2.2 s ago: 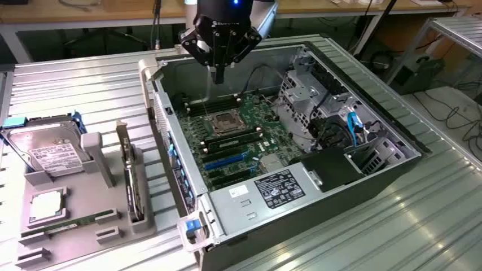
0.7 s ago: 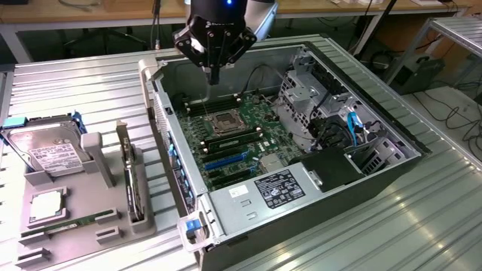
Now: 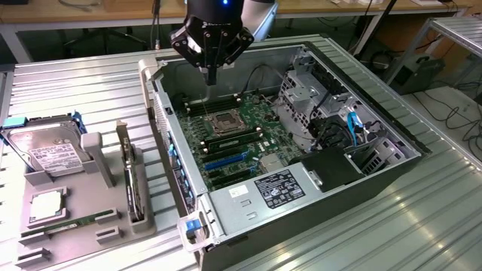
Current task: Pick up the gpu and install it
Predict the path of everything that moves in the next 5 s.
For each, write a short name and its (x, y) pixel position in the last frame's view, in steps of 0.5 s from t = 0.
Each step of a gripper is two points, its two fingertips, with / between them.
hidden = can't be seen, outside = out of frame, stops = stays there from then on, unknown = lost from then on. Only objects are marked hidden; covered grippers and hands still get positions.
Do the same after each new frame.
gripper: (211, 81)/(211, 81) (209, 81)/(209, 81) (207, 81)/(207, 81) (206, 81)/(205, 81) (204, 82)/(204, 82) (203, 82)/(203, 82) (201, 82)/(201, 82) (200, 82)/(199, 82) (198, 83)/(197, 83) stops

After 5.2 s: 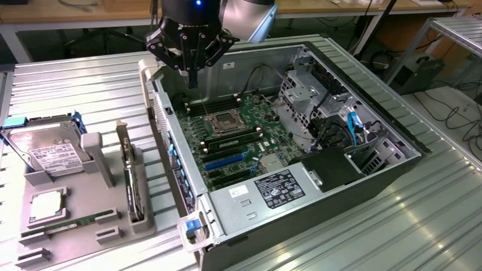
gripper: (193, 83)/(193, 84) (191, 84)/(191, 84) (189, 84)/(189, 84) (188, 84)/(187, 84) (185, 85)/(185, 85) (183, 85)/(183, 85) (180, 85)/(180, 85) (178, 86)/(178, 86) (175, 86)/(175, 86) (173, 87)/(172, 87) (170, 87)/(170, 87)

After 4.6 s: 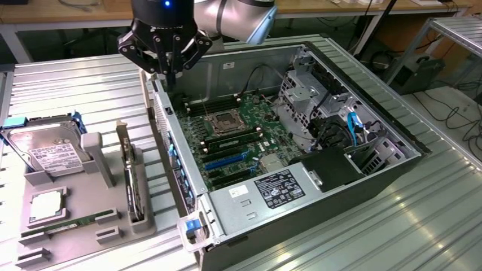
gripper: (172, 87)/(172, 87) (170, 87)/(169, 87) (167, 88)/(167, 88) (164, 88)/(164, 88) (162, 88)/(162, 88) (159, 89)/(158, 89) (156, 89)/(156, 89) stops

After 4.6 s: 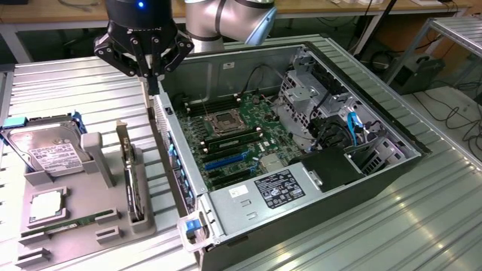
gripper: (155, 90)/(155, 90) (154, 92)/(154, 92) (153, 94)/(153, 94) (152, 95)/(152, 95) (151, 96)/(151, 96) (151, 96)/(150, 96) (150, 97)/(149, 97) (148, 98)/(148, 98) (146, 99)/(146, 99) stops

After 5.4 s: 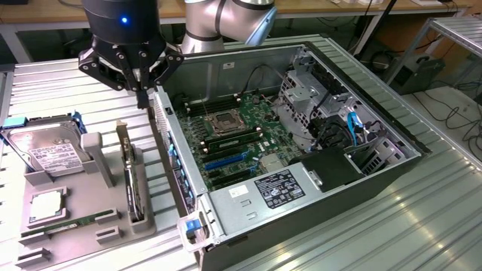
gripper: (145, 103)/(145, 103) (145, 103)/(144, 103) (145, 104)/(144, 104) (144, 105)/(144, 105) (144, 106)/(144, 106) (143, 107)/(143, 107) (143, 109)/(143, 109) (142, 110)/(142, 110) (141, 112)/(141, 112) (141, 114)/(141, 114) (141, 117)/(140, 117)

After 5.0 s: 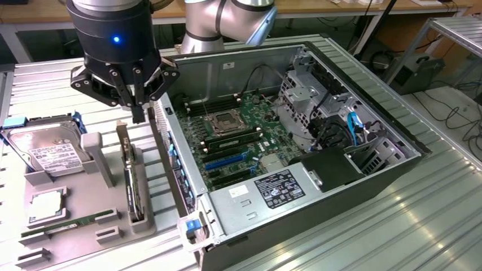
gripper: (141, 117)/(140, 117) (139, 119)/(139, 119) (138, 121)/(138, 121) (138, 123)/(137, 123) (137, 125)/(137, 125) (137, 127)/(137, 127) (137, 128)/(137, 128) (137, 130)/(137, 130) (137, 132)/(137, 132) (137, 135)/(136, 135) (136, 137)/(136, 137)

